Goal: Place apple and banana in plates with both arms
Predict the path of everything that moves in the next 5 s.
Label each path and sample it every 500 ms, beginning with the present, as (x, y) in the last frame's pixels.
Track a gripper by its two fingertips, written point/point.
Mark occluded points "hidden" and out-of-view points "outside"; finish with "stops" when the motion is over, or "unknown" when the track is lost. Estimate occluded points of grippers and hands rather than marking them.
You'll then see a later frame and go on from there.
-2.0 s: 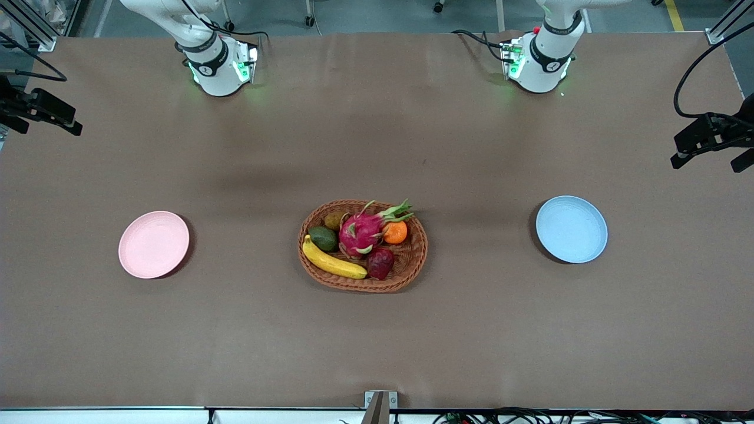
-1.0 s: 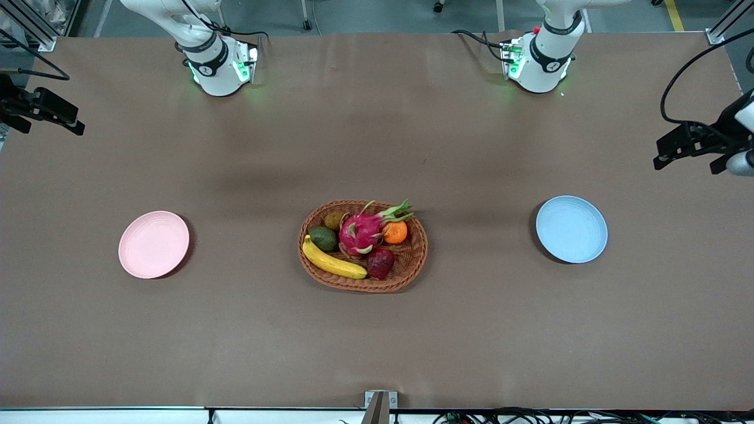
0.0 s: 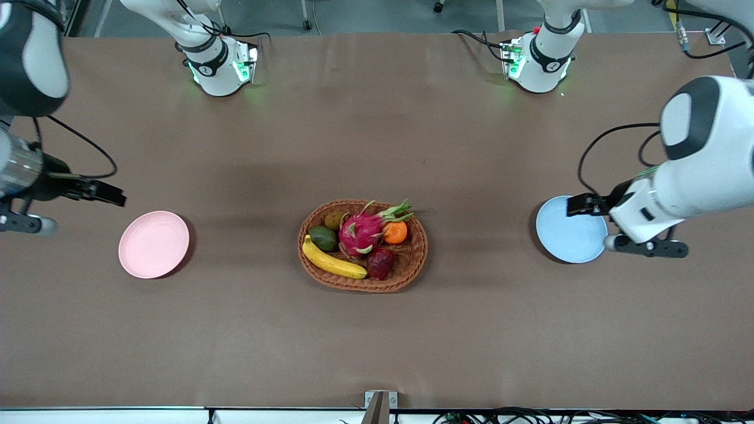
yellow banana: (332, 263) (332, 263) (332, 263) (332, 263) (332, 263) (332, 263) (332, 263) (332, 263) (329, 260) (323, 258) (266, 253)
dark red apple: (381, 263) (381, 263) (381, 263) (381, 263) (381, 263) (381, 263) (381, 263) (383, 264) (381, 266) (396, 264) (466, 244)
robot's left gripper: (570, 213)/(610, 217) (474, 247)/(510, 242) (419, 265)/(448, 254) (391, 272)/(417, 259) (380, 274)/(406, 262) (371, 272)/(397, 261) (373, 270)/(398, 260) (371, 267)/(392, 259) (365, 269)/(388, 262) (380, 266)/(405, 259) (459, 245)/(489, 242)
robot's right gripper: (80, 195)/(121, 201) (198, 221)/(233, 234) (266, 233)/(296, 248) (293, 229)/(319, 243) (297, 231)/(317, 241) (300, 233)/(314, 241) (302, 235)/(313, 241) (301, 237)/(311, 242) (304, 239)/(308, 241) (294, 235)/(299, 237) (229, 233)/(234, 235)

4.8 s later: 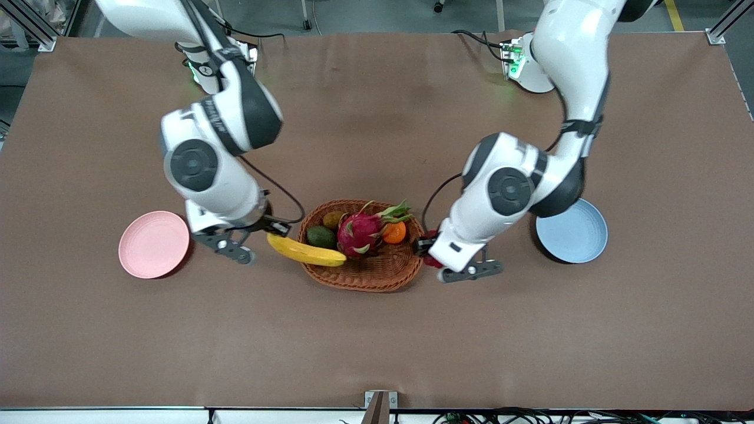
yellow banana: (305, 252) (208, 255) (160, 249) (153, 243) (151, 245) (150, 249) stops
dark red apple: (434, 253) (515, 229) (579, 219) (584, 223) (581, 226) (585, 228) stops
robot's left gripper: (421, 255)/(450, 250) (508, 229)/(539, 228) (570, 219)/(599, 221) (571, 223)/(597, 225) (565, 228)/(591, 230) (564, 230)/(591, 232) (581, 228)/(615, 230) (619, 201)/(660, 199) (665, 196)/(710, 187) (677, 171)/(724, 162) (678, 162)/(726, 155)
robot's right gripper: (270, 229)/(275, 231) (160, 240)/(165, 242) (111, 236)/(115, 237) (115, 227)/(119, 228) (114, 227)/(118, 229) (106, 229)/(121, 234) (93, 237)/(121, 244) (92, 230)/(126, 233) (69, 202)/(110, 204) (66, 206)/(107, 210) (66, 197)/(108, 200)

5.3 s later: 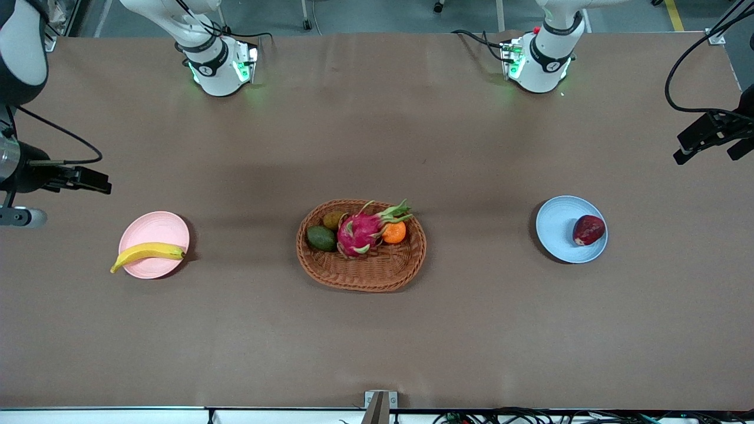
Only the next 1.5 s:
robot's right gripper: (61, 187)/(107, 189) (42, 161)/(91, 164) (31, 132)/(80, 136) (27, 126)/(74, 130)

